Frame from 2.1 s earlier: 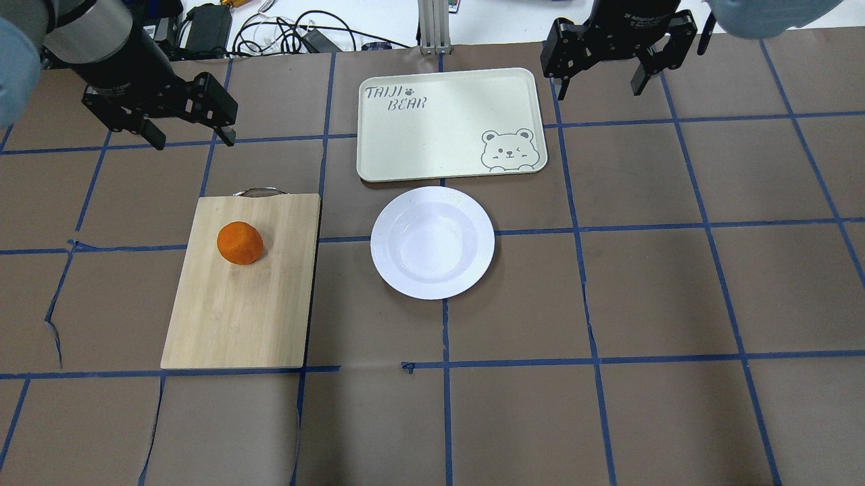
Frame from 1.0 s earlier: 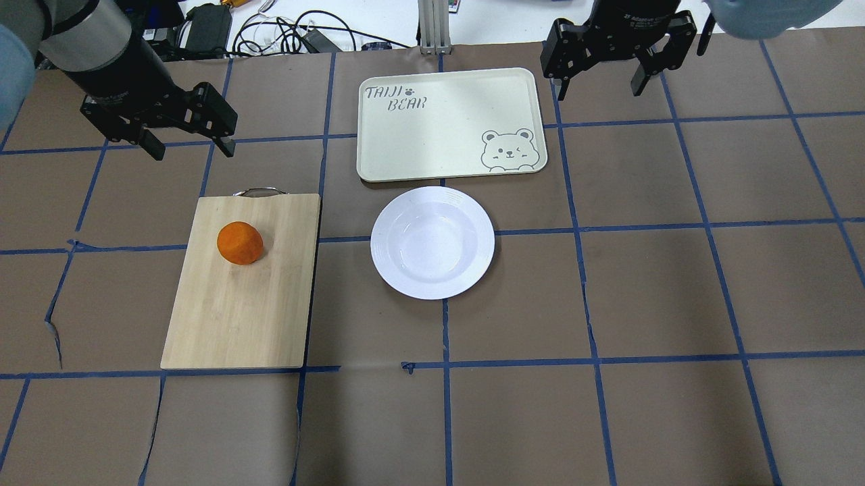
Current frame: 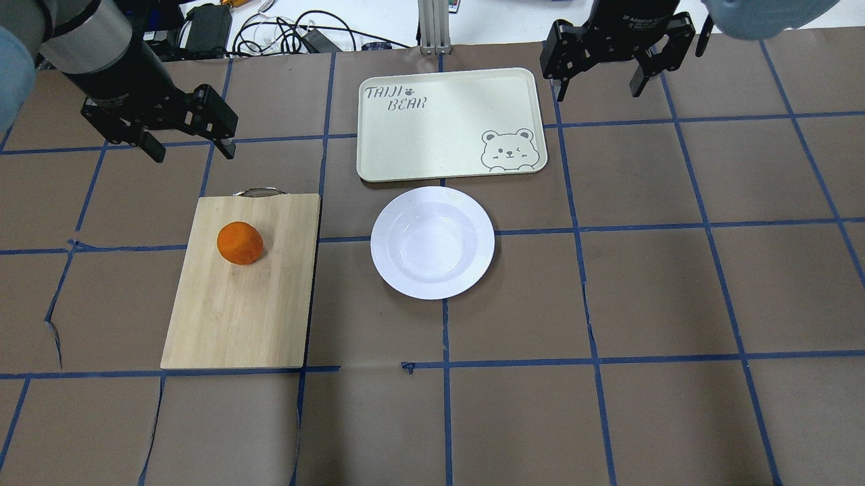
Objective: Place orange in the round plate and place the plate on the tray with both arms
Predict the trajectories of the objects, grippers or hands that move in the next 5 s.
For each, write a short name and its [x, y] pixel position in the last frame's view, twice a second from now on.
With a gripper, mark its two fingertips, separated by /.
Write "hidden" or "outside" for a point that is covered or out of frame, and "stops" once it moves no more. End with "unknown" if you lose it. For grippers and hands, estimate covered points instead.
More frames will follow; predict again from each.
orange: [239, 243] [239, 243] [239, 243] [239, 243] [239, 243] [239, 243] [239, 243] [238, 239] [251, 234] [316, 229] [380, 224]
robot's left gripper: [165, 157]/[229, 154] [170, 165]/[233, 161] [181, 179]/[238, 175] [189, 201]/[242, 196] [201, 218]/[250, 211] [207, 229]/[254, 222] [217, 247]/[262, 238] [223, 254]/[263, 246] [223, 241]/[258, 233] [257, 208]/[293, 199] [361, 213]/[396, 202]

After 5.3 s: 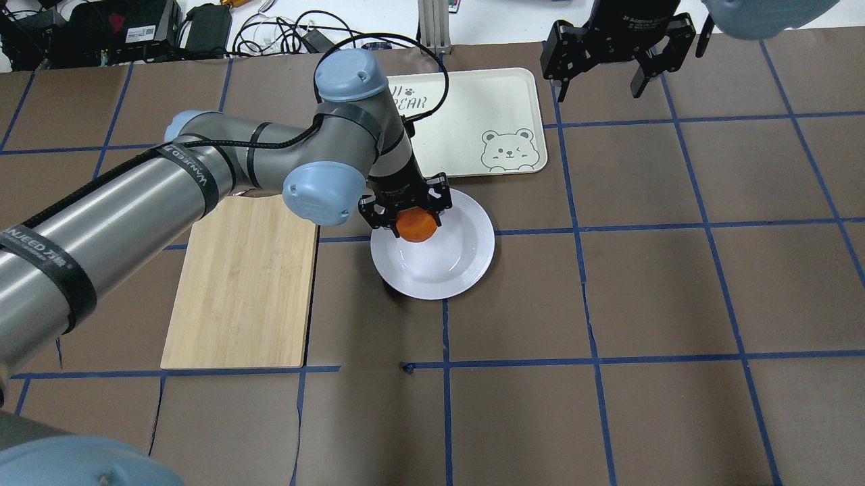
orange: [416, 221] [422, 228] [427, 224] [427, 219] [424, 219] [424, 219] [425, 219] [425, 219] [413, 221] [396, 203] [397, 150]
white round plate: [432, 242] [432, 242] [432, 242] [432, 242] [432, 242] [432, 242] [432, 242] [431, 242] [425, 243] [418, 217] [415, 165]
robot's left gripper: [397, 232]/[434, 222] [405, 249]/[448, 238] [367, 206]/[417, 194] [254, 165]/[308, 156] [174, 153]/[233, 139] [146, 141]/[211, 126] [168, 149]/[233, 136] [178, 176]/[243, 170] [190, 192]/[255, 193] stops
robot's right gripper: [561, 96]/[631, 93] [562, 96]/[631, 93] [553, 96]/[619, 95] [509, 108]/[565, 114] [473, 178]/[518, 187] [458, 216]/[499, 225] [452, 230]/[492, 241] [452, 241]/[485, 250] [459, 249]/[465, 251] [454, 221]/[458, 223] [451, 179]/[454, 180]

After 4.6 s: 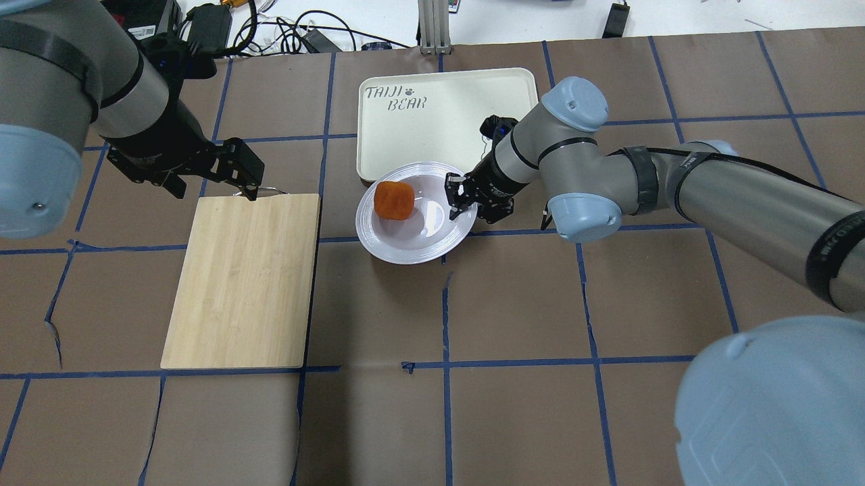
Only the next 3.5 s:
orange: [393, 200] [398, 140] [400, 108] [410, 100] [418, 99] stops
white round plate: [416, 212] [415, 156] [415, 123] [422, 115] stops
robot's left gripper: [186, 192]/[252, 194] [188, 195]/[253, 197] [188, 196]/[254, 198] [190, 197]/[255, 199] [190, 196]/[255, 198] [187, 192]/[253, 192] [175, 185]/[243, 179] [176, 185]/[243, 178]
robot's right gripper: [453, 216]/[456, 217] [450, 165]/[454, 166] [446, 123]/[449, 124] [460, 119]/[464, 122] [479, 84]/[519, 98] [511, 72]/[571, 72] [554, 102]/[628, 98] [558, 103]/[629, 100]

